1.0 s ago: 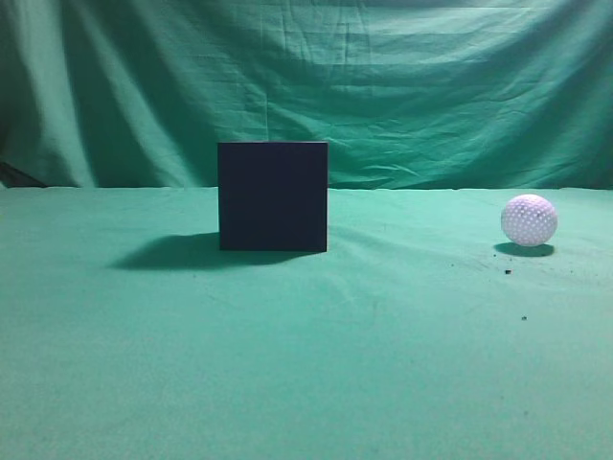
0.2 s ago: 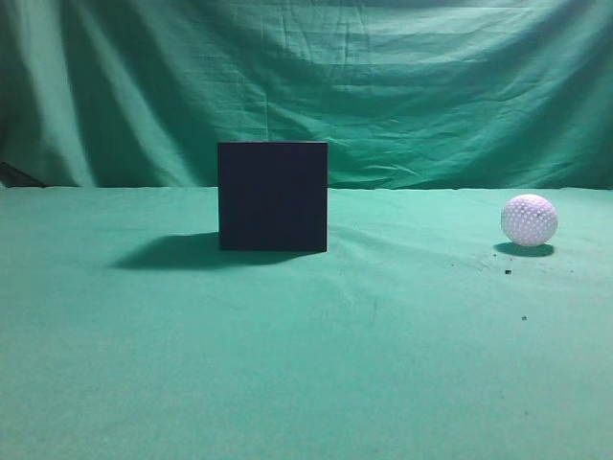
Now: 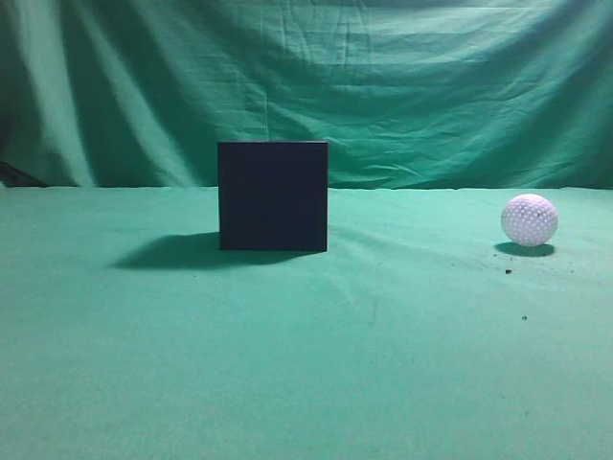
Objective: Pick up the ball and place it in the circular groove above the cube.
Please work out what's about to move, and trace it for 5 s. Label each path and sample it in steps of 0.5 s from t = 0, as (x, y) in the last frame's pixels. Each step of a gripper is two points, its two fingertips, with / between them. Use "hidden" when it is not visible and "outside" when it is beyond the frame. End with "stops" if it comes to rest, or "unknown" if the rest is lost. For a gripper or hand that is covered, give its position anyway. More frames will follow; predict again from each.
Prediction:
white golf ball: (529, 220) (529, 220) (529, 220) (529, 220) (529, 220) (513, 184) (391, 71) (291, 112) (277, 139) stops
robot's right gripper: outside outside outside (553, 140)/(579, 138) (486, 212)/(545, 208) (503, 235)/(536, 231) (367, 77)/(401, 80) (257, 125)/(290, 127) (243, 132)/(299, 133) (286, 40)/(305, 43) outside

